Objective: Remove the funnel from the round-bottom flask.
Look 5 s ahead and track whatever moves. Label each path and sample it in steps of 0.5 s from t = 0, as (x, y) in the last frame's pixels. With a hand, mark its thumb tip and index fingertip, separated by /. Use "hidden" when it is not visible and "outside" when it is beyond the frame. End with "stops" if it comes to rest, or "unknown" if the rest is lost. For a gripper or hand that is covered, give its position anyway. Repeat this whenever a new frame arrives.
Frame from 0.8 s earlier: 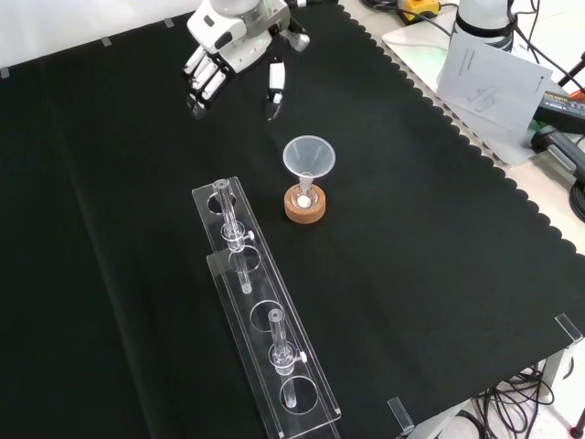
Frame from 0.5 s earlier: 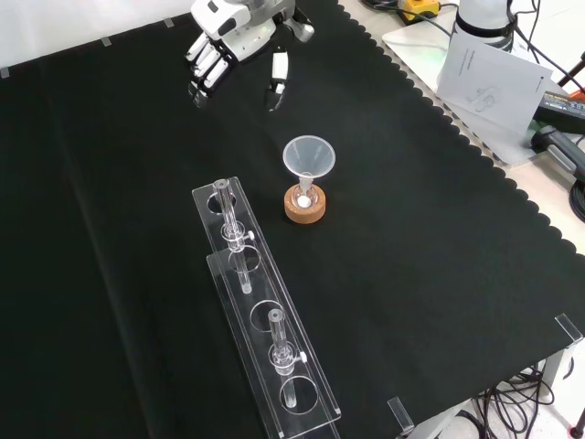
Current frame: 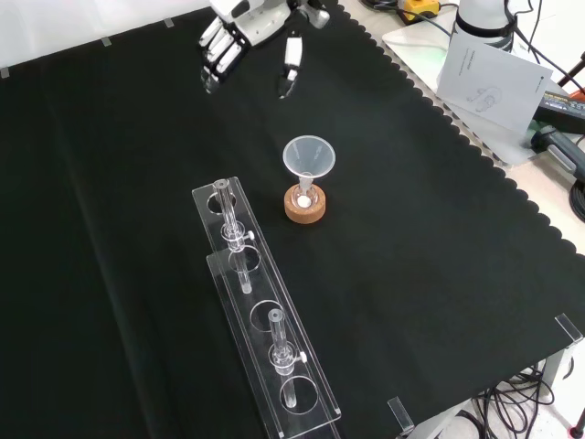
white five-fingered robot hand: (282, 97)/(211, 91) (322, 103)/(248, 101) (346, 117)/(270, 121) (355, 136)/(280, 143) (355, 140)/(278, 147) (358, 146)/(281, 155) (363, 157)/(287, 169) (364, 163)/(289, 177) (359, 168)/(285, 184) (350, 171)/(281, 186) (344, 169)/(281, 180)

